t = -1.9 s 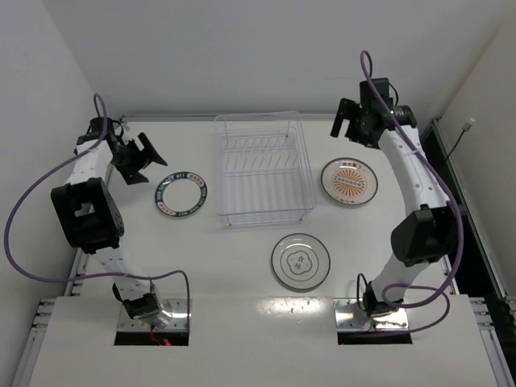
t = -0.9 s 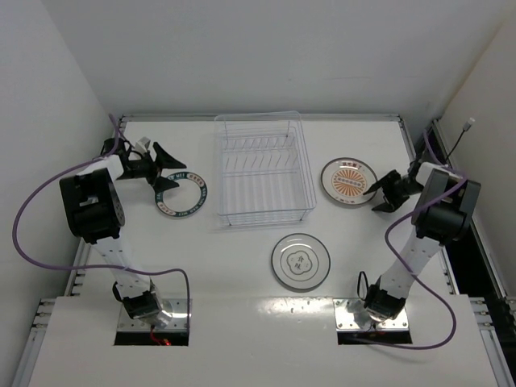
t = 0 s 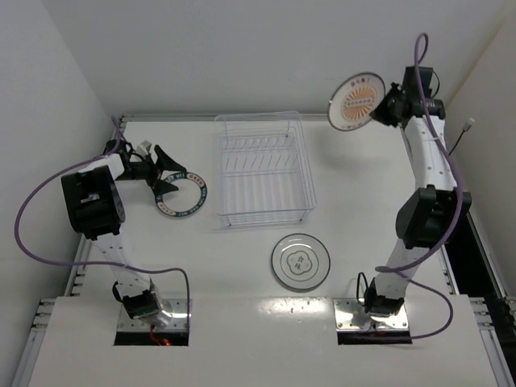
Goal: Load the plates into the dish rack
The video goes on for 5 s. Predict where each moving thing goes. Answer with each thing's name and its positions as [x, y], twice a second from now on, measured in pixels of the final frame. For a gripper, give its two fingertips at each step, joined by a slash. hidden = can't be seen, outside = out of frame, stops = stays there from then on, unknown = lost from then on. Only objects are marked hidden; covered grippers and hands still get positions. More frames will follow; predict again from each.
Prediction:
orange sunburst plate: [356, 102] [310, 123] [307, 125] [299, 132] [294, 135] [290, 143] [290, 142] [290, 142] [290, 142] [291, 143] [295, 143]
green-rimmed plate: [181, 194] [181, 194] [181, 194] [181, 194] [181, 194] [181, 194] [181, 194] [181, 194] [188, 181] [202, 161] [200, 155]
robot's left gripper: [179, 187]/[186, 170] [179, 188]/[186, 171] [179, 189]/[186, 172] [179, 190]/[186, 173] [179, 192]/[186, 175] [176, 197]/[184, 180] [145, 187]/[160, 171] [156, 213]/[165, 195] [170, 200]/[170, 200] [180, 169]/[180, 169] [190, 170]/[190, 170]
robot's right gripper: [371, 114]/[371, 114] [321, 128]/[321, 128] [324, 125]/[324, 125] [308, 131]/[308, 131] [300, 136]/[300, 136] [290, 157]/[299, 156] [282, 132]/[308, 131] [286, 132]/[312, 132] [297, 132]/[321, 134] [266, 132]/[280, 138] [239, 155]/[251, 162]

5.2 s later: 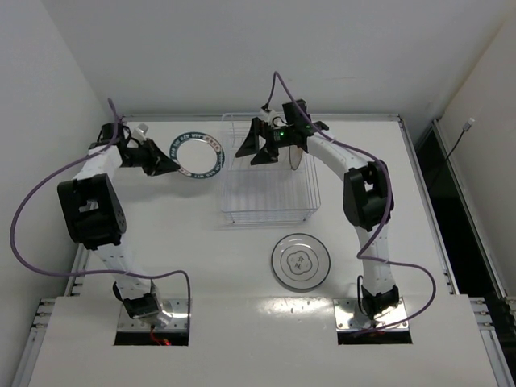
green-rimmed plate: [197, 155] [179, 154] [202, 149] [222, 148] [248, 130] [276, 128] [290, 142] [294, 141] [291, 146] [292, 143] [293, 141]
robot's left gripper: [179, 167]/[179, 167] [162, 168]/[162, 168] [175, 163]/[175, 163] [207, 162]/[207, 162] [206, 174]/[211, 157] [204, 179]/[211, 163] [204, 180]/[211, 163] [201, 180]/[208, 163] [201, 180]/[208, 163] [201, 180]/[208, 163] [195, 182]/[203, 164]
robot's right gripper: [238, 156]/[250, 163] [238, 155]/[250, 163] [238, 155]/[249, 162] [235, 153]/[242, 159] [250, 146]/[250, 146] [294, 125]/[295, 125] [295, 147]/[297, 147] [302, 139]/[303, 139] [293, 152]/[297, 151] [299, 132]/[317, 133] [330, 238]/[345, 247]

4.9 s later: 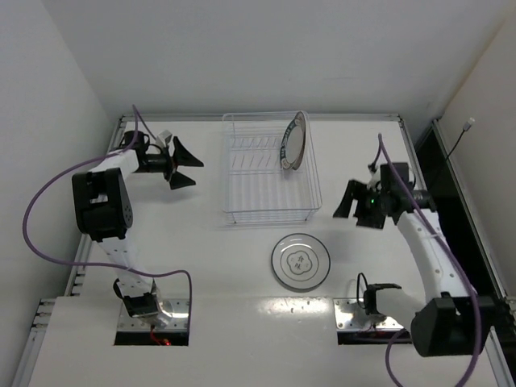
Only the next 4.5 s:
white plate with black line pattern: [301, 261] [301, 258] [302, 244] [329, 230] [318, 155] [301, 131] [294, 131] [286, 136] [284, 140] [283, 143]
robot's left gripper: [196, 182]/[203, 165] [196, 185]/[203, 168] [200, 192]/[205, 175] [194, 188]/[198, 174] [193, 189]/[197, 174] [192, 189]/[196, 175] [192, 191]/[196, 176] stops
robot's right gripper: [334, 215]/[353, 222] [318, 266]/[326, 273] [323, 249]/[323, 249] [350, 237]/[350, 237] [345, 146]/[345, 146] [299, 116]/[299, 116] [309, 114]/[309, 114] [295, 130]/[295, 130] [287, 142]/[294, 141] [309, 116]/[340, 119]

